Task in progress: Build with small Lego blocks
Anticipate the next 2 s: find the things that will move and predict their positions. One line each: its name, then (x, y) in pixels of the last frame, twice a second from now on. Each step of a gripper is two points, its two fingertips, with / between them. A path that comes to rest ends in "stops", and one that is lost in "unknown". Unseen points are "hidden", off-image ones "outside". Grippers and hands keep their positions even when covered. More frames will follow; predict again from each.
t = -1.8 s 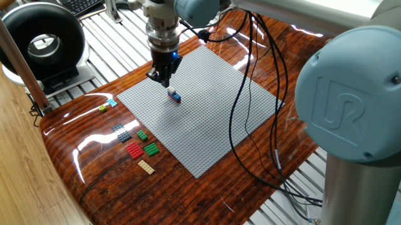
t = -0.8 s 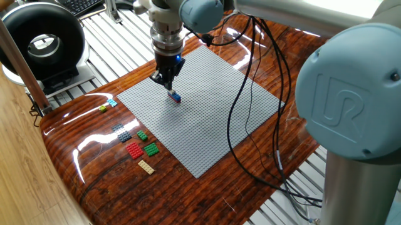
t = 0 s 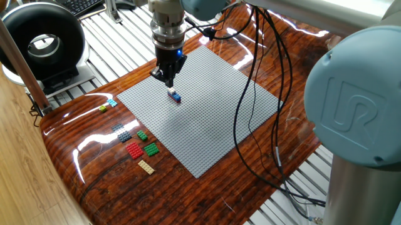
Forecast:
gripper: (169, 85)/(169, 85) (169, 85)/(169, 84) (168, 84)/(168, 83) (173, 82)/(173, 81) (186, 74)/(186, 74)

